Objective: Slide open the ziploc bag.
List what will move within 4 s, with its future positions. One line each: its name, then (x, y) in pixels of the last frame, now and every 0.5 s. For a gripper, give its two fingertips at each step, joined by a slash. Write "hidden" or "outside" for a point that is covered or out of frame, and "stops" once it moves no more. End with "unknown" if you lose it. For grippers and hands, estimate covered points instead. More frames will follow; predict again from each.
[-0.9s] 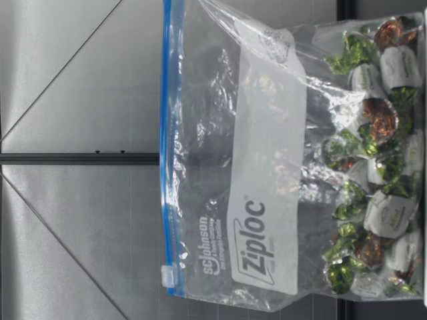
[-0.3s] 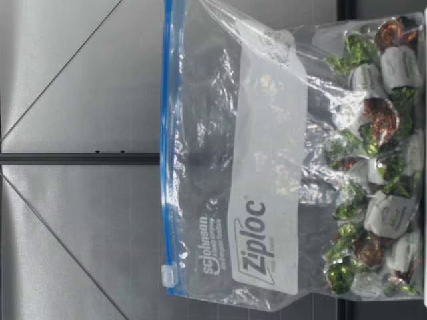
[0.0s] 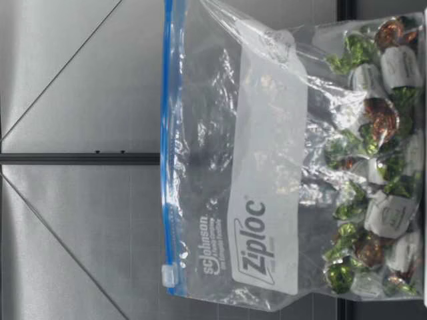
clear Ziploc bag of candies: (288, 157) (288, 157) (288, 157) (289, 157) (291, 157) (292, 159) (293, 161) (298, 162) (302, 163)
robot's left gripper: outside outside (201, 306)/outside (186, 309)/(185, 310) (191, 314)/(191, 314) (190, 318)/(190, 318) outside outside outside
robot's right gripper: outside outside/(18, 203) (48, 282)/(94, 259) (116, 298)/(154, 270) (158, 286)/(181, 266) (180, 238)/(182, 236) (181, 127)/(182, 128) (173, 35)/(175, 37) (191, 7)/(193, 9)

